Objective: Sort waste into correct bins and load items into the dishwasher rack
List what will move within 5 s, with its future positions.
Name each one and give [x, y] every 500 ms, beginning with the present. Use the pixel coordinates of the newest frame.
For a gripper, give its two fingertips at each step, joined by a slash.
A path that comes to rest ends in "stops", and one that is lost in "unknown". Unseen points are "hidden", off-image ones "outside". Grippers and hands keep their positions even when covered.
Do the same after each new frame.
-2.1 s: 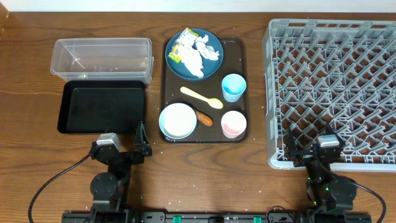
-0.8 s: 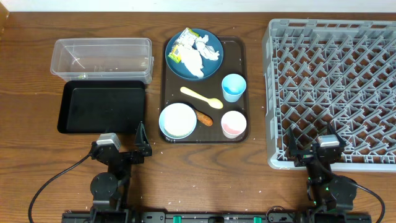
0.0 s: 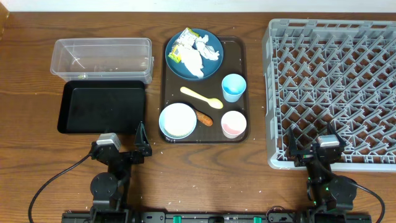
crumpled white napkin: [198, 55] [198, 55] [198, 55] [198, 55] [198, 55] [198, 55] [198, 55] [198, 55] [198, 56] [196, 53] [194, 40]
yellow snack wrapper: [183, 45] [183, 45] [183, 45] [183, 45] [183, 45] [183, 45] [183, 45] [183, 45] hidden [188, 56] [191, 60]
robot's left gripper: [110, 129]/[140, 125] [110, 129]/[140, 125] [110, 129]/[140, 125] [102, 123]/[135, 119] [99, 78]/[136, 74] [146, 32]/[180, 35] [171, 23]/[200, 28] [180, 44]/[205, 49] [180, 52]/[203, 57] [191, 55]/[191, 55] [186, 27]/[187, 27]
robot's right gripper: [290, 128]/[326, 124] [291, 127]/[327, 123] [294, 123]/[332, 119] [292, 123]/[332, 114] [294, 96]/[334, 82] [283, 84]/[316, 72] [280, 92]/[310, 80] [280, 95]/[310, 84] stops

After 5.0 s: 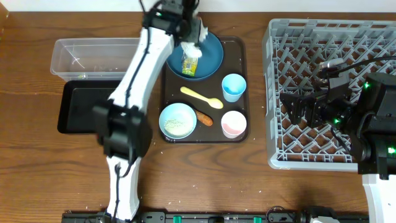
crumpled white napkin: [194, 40] [134, 38] [121, 58] [119, 63] stops
robot's left gripper: [186, 27]/[187, 27] [123, 29]/[123, 29] [103, 63]/[111, 50] [117, 32]/[138, 20] [181, 39]/[204, 45] [177, 52]/[199, 58] [177, 57]/[199, 64] [184, 59]/[195, 62] [189, 60]/[189, 61] [186, 38]/[187, 39] [179, 51]/[195, 58]

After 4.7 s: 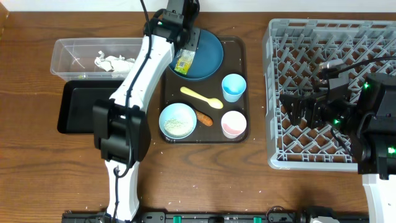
yellow snack wrapper: [186, 60] [186, 60] [186, 60] [186, 59] [185, 59] [186, 59] [186, 59] [184, 53] [179, 43] [136, 48] [109, 61]
robot's left gripper: [180, 35]/[191, 38] [180, 57]/[195, 64] [181, 57]/[195, 64] [188, 61]/[188, 61] [185, 32]/[187, 33] [180, 51]/[196, 59] [177, 46]/[196, 55] [186, 52]/[186, 53] [183, 45]/[183, 45] [130, 37]/[131, 37] [101, 51]/[112, 45]

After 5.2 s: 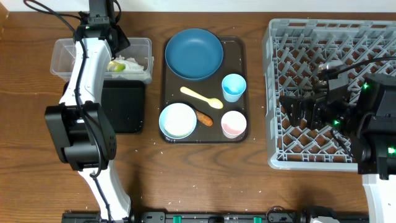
pink cup: [233, 125] [233, 125] [233, 125] [233, 125] [229, 117] [220, 99] [210, 81] [210, 72] [220, 76] [228, 75] [262, 63]
robot's left gripper: [98, 52]/[117, 42] [125, 45]/[149, 39] [176, 93]/[198, 95] [207, 106]/[228, 113] [212, 114]/[232, 118] [220, 120]/[221, 120] [196, 82]/[197, 82] [203, 73]/[203, 73] [216, 81]/[216, 80] [218, 83]/[219, 82] [204, 80]/[207, 79]
robot's right gripper: [280, 97]/[311, 88] [280, 98]/[311, 88] [280, 97]/[311, 87] [280, 98]/[311, 88] [280, 99]/[310, 89] [280, 99]/[310, 90] [271, 88]/[296, 77] [240, 90]/[247, 66] [217, 96]/[222, 68] [218, 89]/[222, 69] [259, 63]/[270, 56]

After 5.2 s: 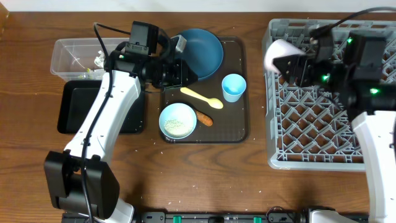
pink cup: [283, 56] [302, 52] [288, 72] stops
light blue cup: [233, 87] [233, 87] [233, 87] [233, 87] [233, 87] [233, 87] [233, 87] [231, 87] [217, 74] [206, 66] [206, 68]
robot's left gripper: [193, 78]/[196, 77] [187, 82]/[192, 82] [179, 84]/[185, 84] [179, 85]/[185, 85] [201, 89]/[214, 91] [215, 94]/[232, 97] [217, 88]/[235, 89] [218, 86]/[226, 85] [212, 81]/[212, 81] [198, 63]/[198, 63] [207, 69]/[207, 69]
robot's right gripper: [276, 60]/[293, 58] [290, 57]/[310, 58] [279, 70]/[296, 71] [274, 71]/[302, 73] [280, 58]/[311, 60] [283, 57]/[316, 59] [284, 57]/[317, 59] [284, 58]/[317, 60] [276, 56]/[307, 59] [239, 69]/[243, 57] [221, 82]/[213, 57]

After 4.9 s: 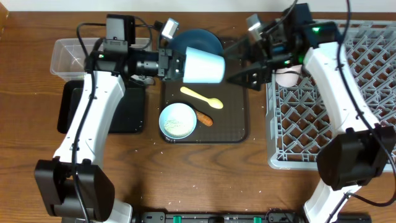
light blue cup: [204, 66] [213, 70] [213, 69] [236, 56] [261, 46] [297, 61] [304, 93] [296, 99] [292, 100] stops
robot's left gripper: [204, 67]/[204, 67] [210, 70]/[210, 70] [211, 69]/[211, 69] [212, 67]/[213, 67] [204, 63]/[206, 63] [179, 72]/[184, 71] [167, 80]/[172, 79] [165, 81]/[171, 80] [165, 82]/[171, 81] [164, 86]/[171, 85] [158, 91]/[166, 90]
robot's right gripper: [225, 79]/[219, 56] [217, 78]/[212, 63] [214, 84]/[207, 64] [217, 77]/[213, 64] [261, 50]/[267, 44] [296, 75]/[313, 76] [296, 94]/[313, 96] [286, 101]/[303, 104] [279, 101]/[304, 103] [280, 97]/[305, 99] [242, 72]/[264, 69]

